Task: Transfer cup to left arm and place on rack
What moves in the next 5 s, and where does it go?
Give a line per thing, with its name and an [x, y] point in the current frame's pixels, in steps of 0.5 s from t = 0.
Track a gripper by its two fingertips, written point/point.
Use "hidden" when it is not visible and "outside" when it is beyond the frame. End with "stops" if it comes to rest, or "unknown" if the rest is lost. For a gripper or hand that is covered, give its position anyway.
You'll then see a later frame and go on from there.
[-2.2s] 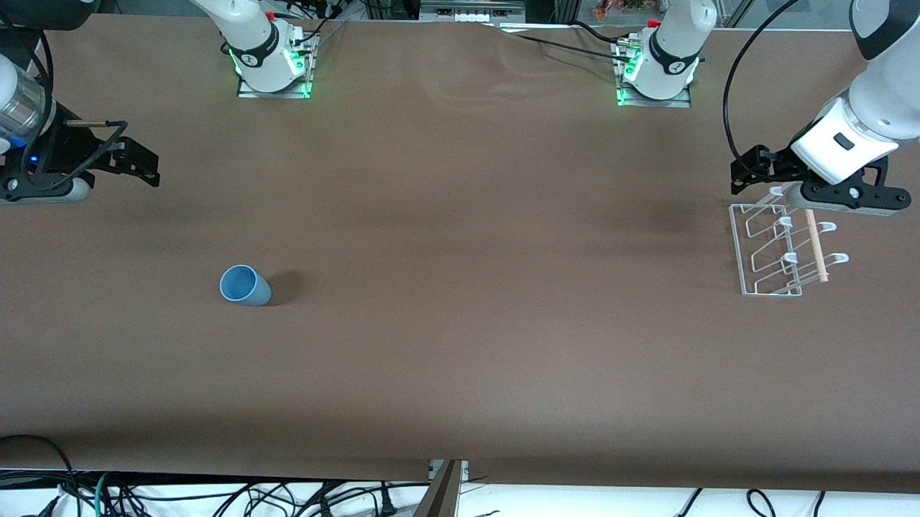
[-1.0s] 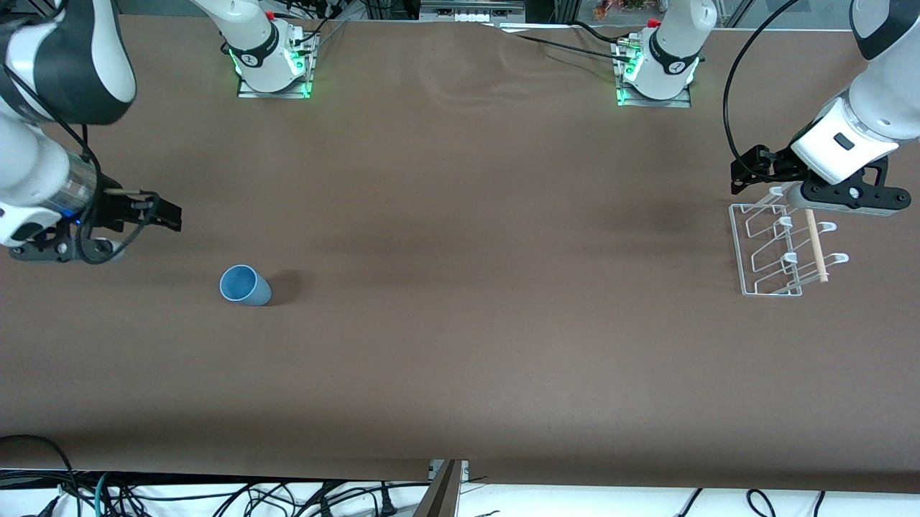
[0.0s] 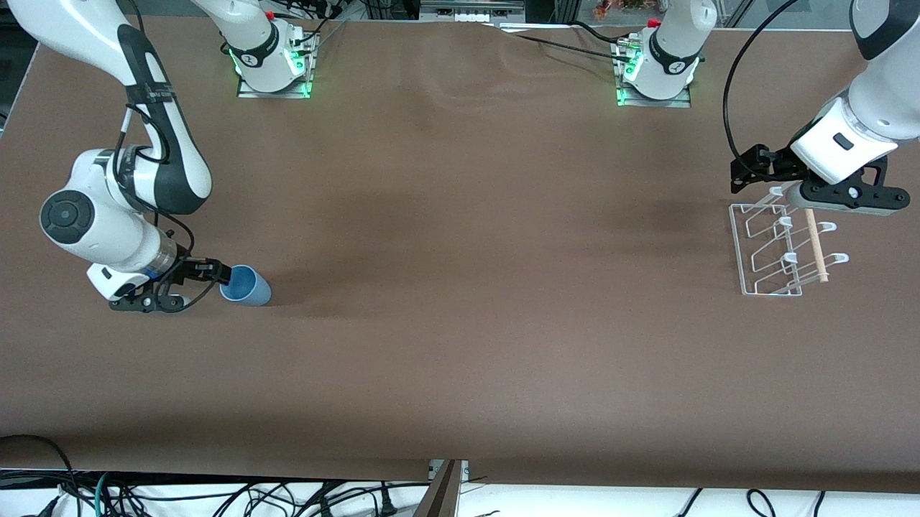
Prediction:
blue plastic cup: [246, 284] [246, 284] [246, 284] [254, 288] [284, 290] [363, 282] [421, 274] [471, 266] [521, 257] [529, 255] [530, 253]
robot's left gripper: [733, 188]/[789, 195] [733, 188]/[789, 195] [733, 188]/[789, 194] [734, 188]/[789, 194] [734, 188]/[789, 194] [723, 188]/[776, 195] [670, 198]/[712, 213] [622, 207]/[649, 245] [565, 212]/[580, 262] [543, 230]/[551, 280] [524, 231]/[530, 278]
robot's right gripper: [182, 280]/[224, 280] [193, 280]/[233, 281] [207, 282]/[233, 283] [224, 284]/[227, 284] [262, 290]/[265, 290] [338, 281]/[341, 281] [417, 272]/[419, 273] [470, 264]/[472, 265] [500, 250]/[501, 250] [509, 245]/[510, 246] [512, 242]/[514, 243]

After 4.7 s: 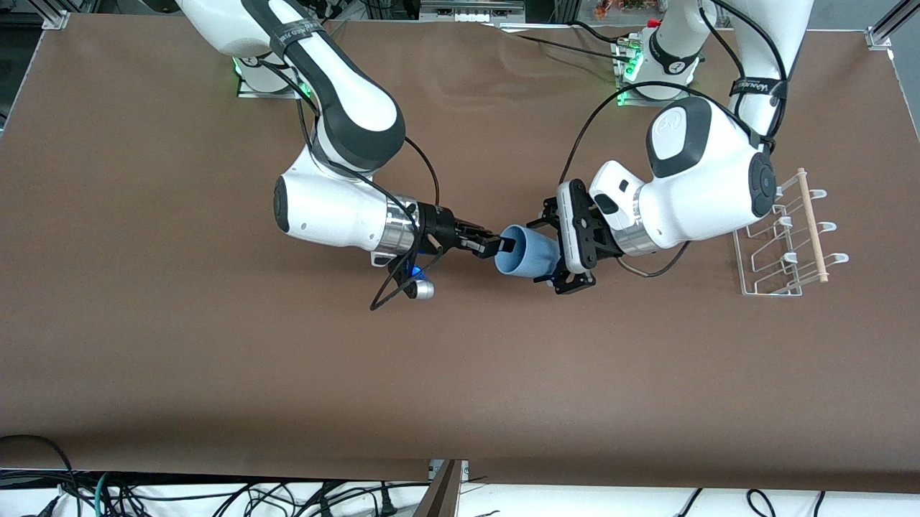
blue plastic cup: [530, 254] [530, 253] [535, 247] [585, 239] [632, 209] [685, 188] [744, 190] [782, 197] [784, 198] [779, 211] [774, 224]
robot's left gripper: [530, 229]/[537, 279] [524, 236]/[529, 277] [529, 232]/[533, 273] [582, 223]/[585, 262] [627, 193]/[636, 231] [667, 164]/[684, 198] [743, 178]/[765, 209] [777, 184]/[797, 214] [796, 190]/[814, 217] stops
robot's right gripper: [510, 244]/[512, 245] [511, 242]/[514, 244] [479, 252]/[497, 267] [393, 259]/[424, 274] [260, 271]/[297, 268] [176, 259]/[227, 255] [99, 235]/[157, 235] [83, 204]/[144, 205] stops

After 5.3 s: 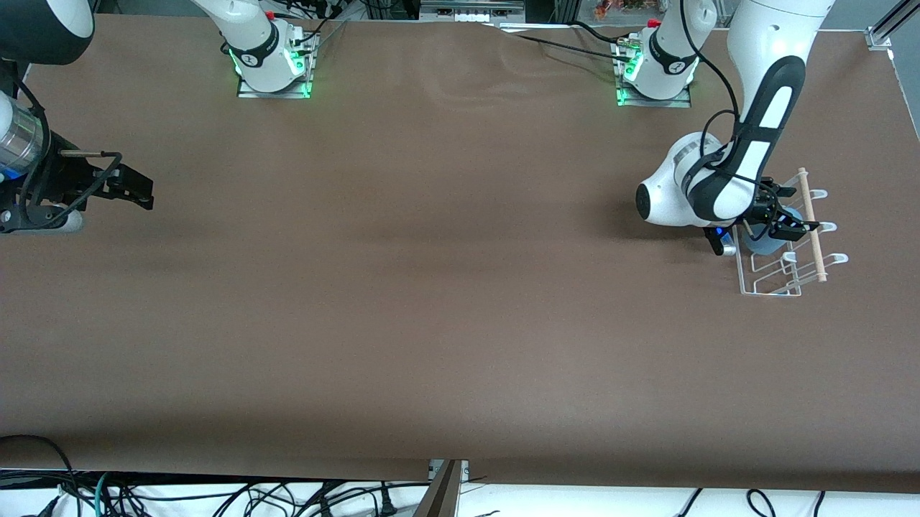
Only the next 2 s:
robot's left gripper: [795, 194]/[817, 225] [795, 201]/[826, 229] [750, 196]/[795, 216] [698, 200]/[746, 215] [709, 198]/[764, 211]

